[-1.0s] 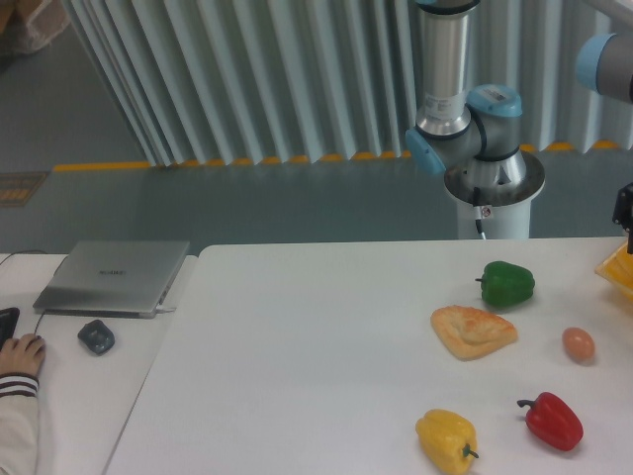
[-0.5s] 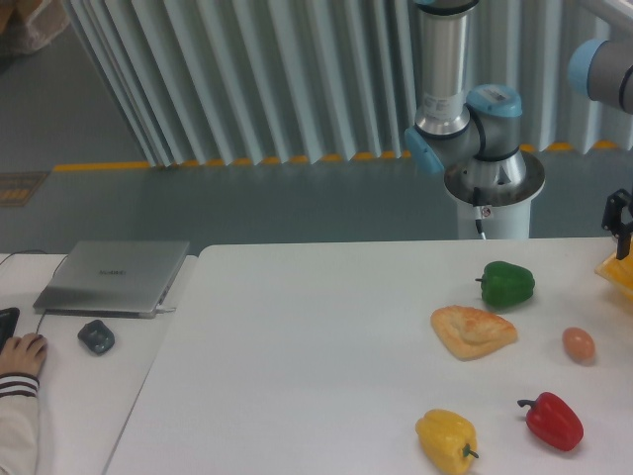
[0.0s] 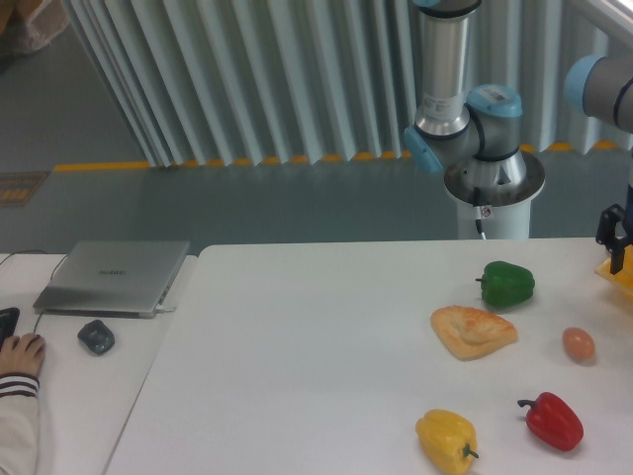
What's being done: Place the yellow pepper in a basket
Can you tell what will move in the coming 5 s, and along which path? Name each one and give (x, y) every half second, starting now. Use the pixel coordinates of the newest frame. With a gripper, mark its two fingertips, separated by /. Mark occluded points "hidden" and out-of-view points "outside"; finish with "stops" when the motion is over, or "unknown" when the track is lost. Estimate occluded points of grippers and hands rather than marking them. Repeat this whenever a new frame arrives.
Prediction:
gripper: outside/(618, 273) outside/(613, 280) outside/(577, 320) (602, 353)/(537, 340) (547, 356)/(485, 359) (503, 354)/(449, 374) (468, 371)/(418, 396) (473, 391)/(423, 416) (475, 409)/(425, 435) (476, 415)/(427, 441) (476, 419)/(427, 445)

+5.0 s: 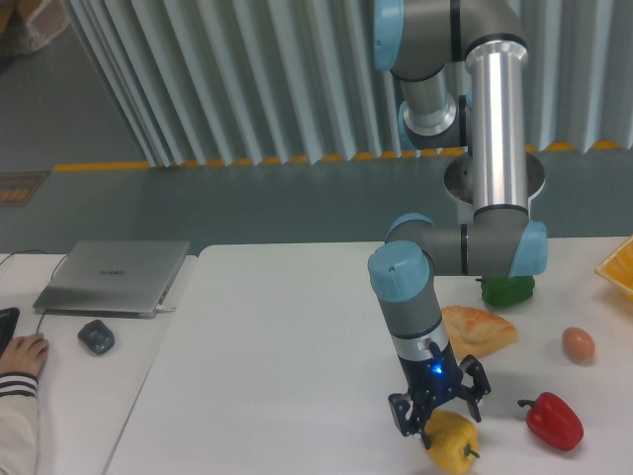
yellow bell pepper: (451, 441) (454, 440) (459, 431) (477, 391) (501, 350) (546, 313) (590, 290) hidden hidden hidden hidden
gripper: (476, 419)/(427, 445) (471, 426)/(436, 445) (474, 420)/(443, 436) (485, 383)/(448, 390) (517, 347)/(479, 346) (557, 318)/(520, 309) (628, 290)/(591, 275) outside outside outside outside

